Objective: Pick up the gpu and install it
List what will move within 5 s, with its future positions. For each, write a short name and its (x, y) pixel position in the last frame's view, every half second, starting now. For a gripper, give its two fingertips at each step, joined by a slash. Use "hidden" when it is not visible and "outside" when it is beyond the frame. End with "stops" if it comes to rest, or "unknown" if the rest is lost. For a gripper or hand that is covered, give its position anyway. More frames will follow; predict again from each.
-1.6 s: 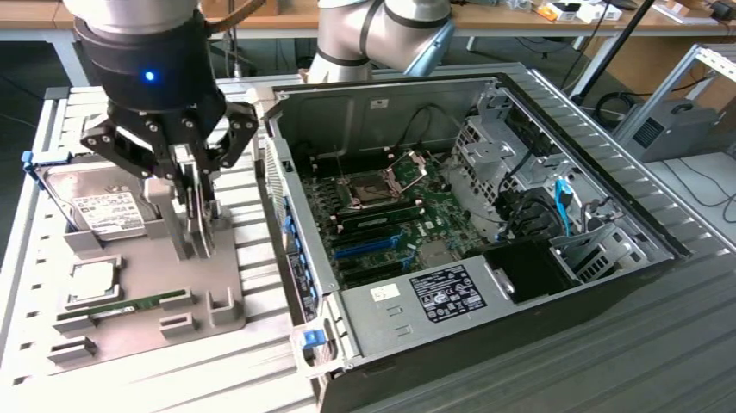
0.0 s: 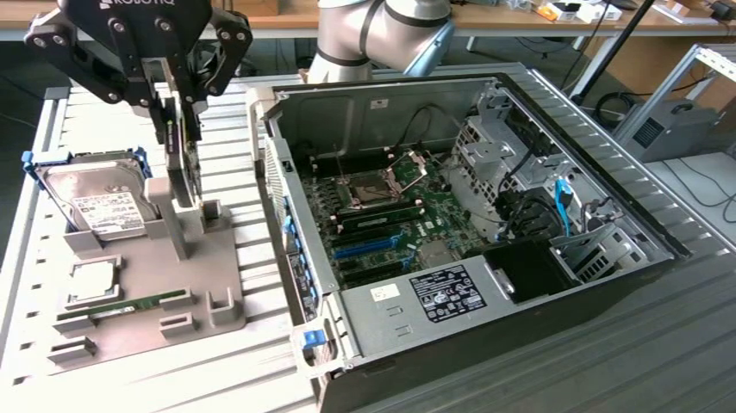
graphics card: (181, 143) (202, 141) (224, 138) (246, 135) (268, 133) (289, 130) (317, 127) (349, 124) (388, 119) (413, 115) (439, 110)
gripper: (191, 132)/(168, 134) (193, 131)/(171, 134) (211, 129)/(189, 132) (240, 126)/(219, 128) (272, 122)/(252, 124) (296, 120)/(277, 122) (327, 116)/(309, 118) (360, 113)/(343, 114) (392, 109)/(376, 111) (429, 105)/(414, 106) (456, 102)/(442, 103)

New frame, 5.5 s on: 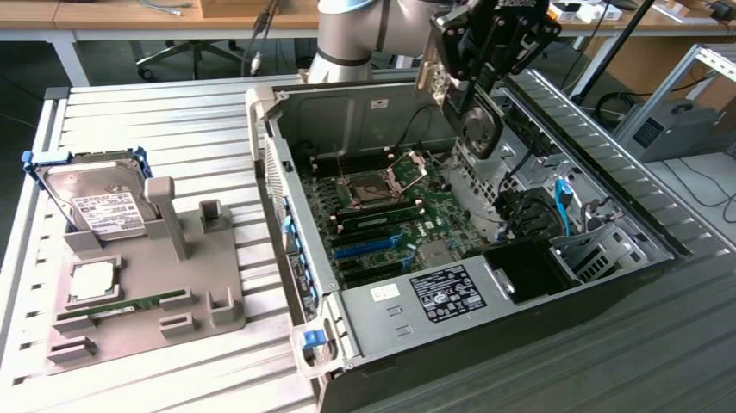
graphics card: (466, 106) (484, 103) (496, 102) (498, 103) (499, 105) (501, 107) (501, 111) stops
gripper: (476, 99)/(462, 101) (498, 97)/(484, 98) (515, 95)/(503, 96) (519, 94)/(506, 96) (517, 100)/(504, 101) (514, 107)/(501, 109) (511, 114)/(499, 116) stops

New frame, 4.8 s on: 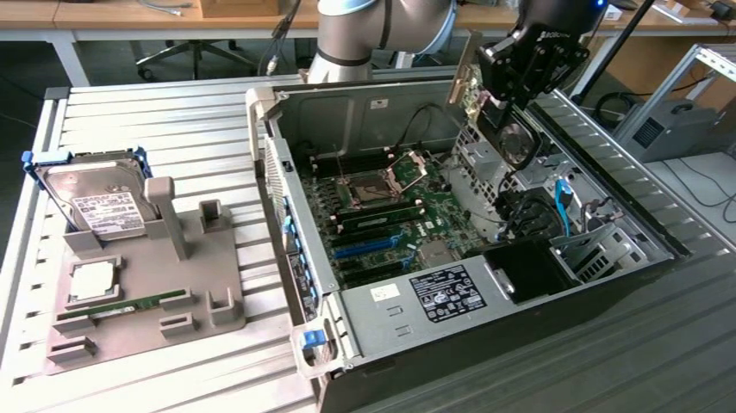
graphics card: (499, 115) (497, 115) (495, 115) (493, 115) (491, 116) (490, 116) (489, 117) stops

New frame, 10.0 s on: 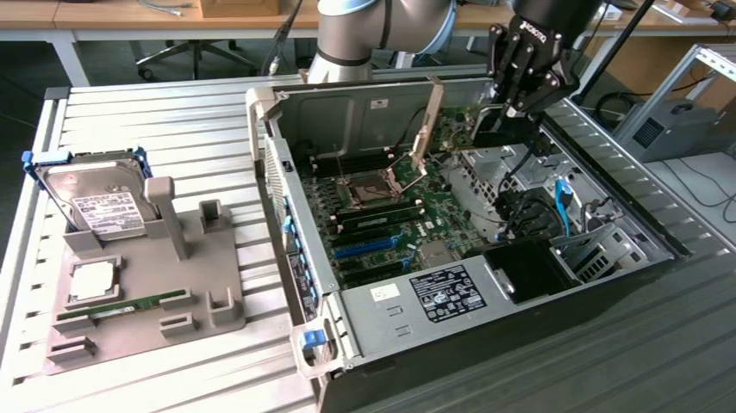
graphics card: (482, 125) (482, 125) (479, 126) (470, 127) (458, 130) (448, 132) (440, 134) (435, 135) (430, 136) (425, 138) (423, 145)
gripper: (495, 115)/(502, 123) (495, 115)/(502, 124) (493, 115)/(500, 124) (485, 116)/(492, 125) (474, 118)/(481, 127) (462, 121)/(468, 130) (454, 123)/(460, 133) (443, 125)/(449, 134) (442, 124)/(448, 133) (441, 125)/(447, 135) (439, 131)/(444, 140)

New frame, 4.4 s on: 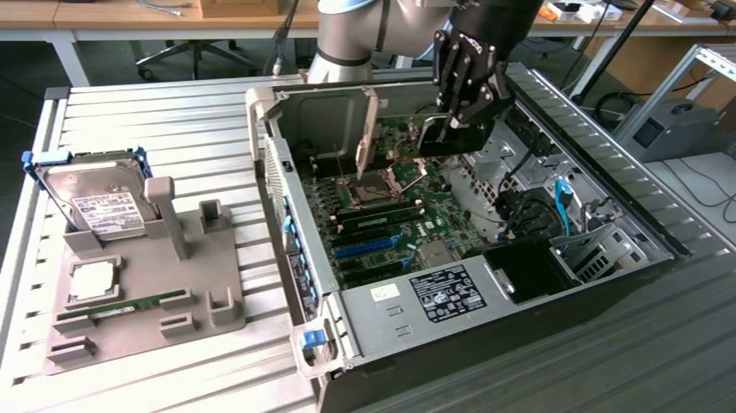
graphics card: (425, 137) (423, 143) (421, 150) (418, 156) (416, 162) (415, 166) (414, 169) (414, 172) (413, 176) (416, 182) (417, 183)
gripper: (442, 124)/(448, 133) (439, 130)/(445, 140) (437, 135)/(443, 145) (434, 145)/(439, 154) (432, 150)/(437, 160) (430, 154)/(435, 164) (428, 160)/(433, 170) (428, 161)/(433, 170) (429, 163)/(434, 173) (433, 169)/(438, 179) (433, 170)/(438, 180)

